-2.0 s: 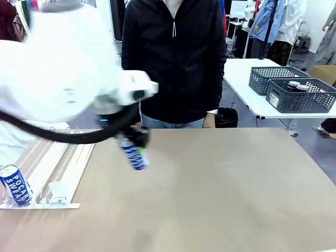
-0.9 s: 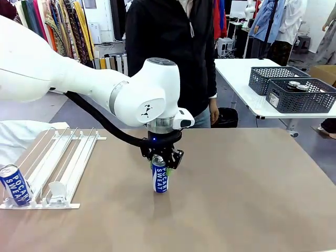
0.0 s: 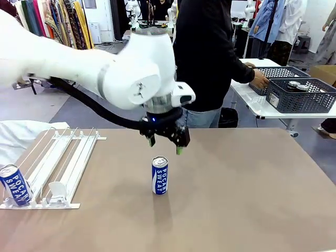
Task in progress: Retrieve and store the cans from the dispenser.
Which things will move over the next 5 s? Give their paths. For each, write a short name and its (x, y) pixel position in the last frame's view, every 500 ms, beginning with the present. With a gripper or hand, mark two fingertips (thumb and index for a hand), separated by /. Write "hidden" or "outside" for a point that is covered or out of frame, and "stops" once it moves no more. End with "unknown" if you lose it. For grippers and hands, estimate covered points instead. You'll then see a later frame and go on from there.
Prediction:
gray plastic basket: (278, 80) (280, 63) (297, 60) (288, 98) (279, 136) (272, 166) stops
hand on the left: (265, 77)/(269, 83) (267, 66)/(273, 70) (267, 65)/(273, 69) (254, 87)/(257, 95) (241, 108)/(241, 121) (224, 126)/(222, 142) (192, 130)/(190, 142) (161, 133)/(157, 142) (140, 137)/(136, 143) (143, 135)/(140, 142) (162, 128)/(157, 139)
hand on the right: (251, 67)/(257, 68) (247, 56)/(254, 55) (259, 57)/(268, 56) (264, 84)/(272, 82) (269, 111)/(276, 109) (268, 133)/(274, 130) (242, 133)/(247, 134) (216, 132)/(220, 137) (201, 133)/(204, 139) (205, 131)/(208, 137) (216, 130)/(219, 137)
robot's left gripper: (178, 150)/(154, 142) (123, 112)/(103, 116) outside outside outside outside outside (2, 143)/outside outside (7, 157)/outside (20, 172)/outside

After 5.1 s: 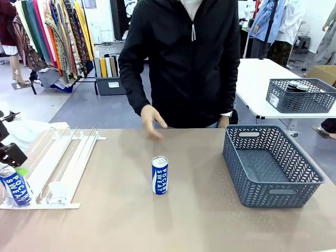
blue Pocari Sweat can: (160, 175) (195, 164) (230, 154) (265, 143) (267, 144) (268, 145) stops
blue Pocari Sweat can: (16, 185) (16, 185) (16, 185) (16, 185) (11, 178) (7, 170) (2, 158) (0, 145) (0, 143) (18, 139) (105, 136)
hand on the left: (166, 127)/(161, 138) (202, 128)/(200, 138) (237, 128)/(240, 138) (273, 129)/(280, 138) (233, 127)/(237, 134) (194, 125)/(194, 130) (157, 127)/(154, 131) (145, 133)/(141, 139) (140, 135)/(136, 141) (138, 137)/(134, 142) (143, 138)/(139, 143)
hand on the right: (218, 130)/(221, 137) outside outside outside outside outside (212, 131)/(215, 138) (206, 131)/(209, 137) (205, 131)/(208, 137) (206, 131)/(209, 137) (210, 127)/(214, 133)
robot's left gripper: (22, 174)/outside (27, 181)/(2, 180) (28, 181)/(1, 179) (27, 182)/(0, 180) (22, 184)/(5, 183) (20, 183)/(3, 182) outside outside outside outside (118, 131)/(104, 130)

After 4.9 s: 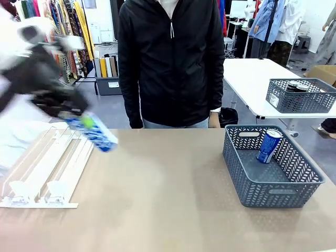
blue Pocari Sweat can: (91, 130) (160, 157) (161, 171) (161, 171) (161, 172) (162, 172) (162, 172) (178, 162) (243, 125) (244, 144) (245, 143)
hand on the left: (143, 138)/(139, 143) outside outside outside outside outside (179, 133)/(173, 140) (188, 153)/(180, 160) (246, 110)/(252, 119) (243, 128)/(243, 137) (180, 117)/(174, 121)
hand on the right: (209, 128)/(214, 133) (211, 127)/(214, 132) (211, 129)/(214, 134) (215, 130)/(218, 136) (220, 131)/(223, 137) (221, 131)/(224, 137) (221, 131)/(224, 137) (222, 130)/(225, 135) outside outside (210, 131)/(213, 137)
robot's left gripper: (91, 126)/(77, 126) (164, 156)/(151, 151) (165, 173)/(154, 165) (165, 170)/(154, 162) (169, 169)/(153, 158) (167, 146)/(145, 136) (74, 101)/(59, 112) outside outside outside outside

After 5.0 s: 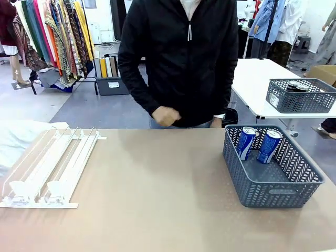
blue Pocari Sweat can: (269, 146) (269, 146) (269, 146) (269, 146) (269, 146) (259, 121) (287, 64) (272, 52) hidden (265, 79) (265, 79)
blue Pocari Sweat can: (245, 143) (245, 143) (245, 143) (245, 143) (245, 143) (239, 119) (275, 67) (269, 57) hidden (266, 82) (266, 82)
gray plastic basket: (272, 166) (272, 166) (272, 166) (272, 166) (272, 166) (267, 135) (306, 67) (286, 62) (276, 80) (280, 80) (280, 80)
hand on the left: (180, 117)/(174, 121) (153, 130)/(149, 135) (149, 134)/(145, 140) (174, 124)/(172, 128) (233, 131)/(227, 149) (228, 106)/(233, 121) (284, 60)/(291, 65) (277, 59)/(283, 63) (266, 75)/(271, 80) outside (203, 129)/(198, 134)
hand on the right: (210, 131)/(213, 137) (205, 131)/(209, 137) (207, 128)/(211, 134) (217, 121)/(221, 125) (271, 130)/(278, 129) (255, 107)/(262, 104) (267, 53)/(276, 52) (253, 49)/(260, 45) outside outside (228, 121)/(231, 124)

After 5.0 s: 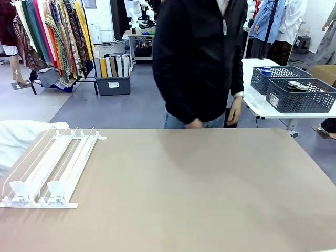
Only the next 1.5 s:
hand on the left: (203, 129)/(198, 134) (135, 133)/(131, 139) (138, 134)/(134, 140) (141, 135)/(137, 141)
hand on the right: (228, 121)/(231, 124) (194, 129)/(197, 135) (197, 129)/(200, 135) (200, 130)/(204, 136)

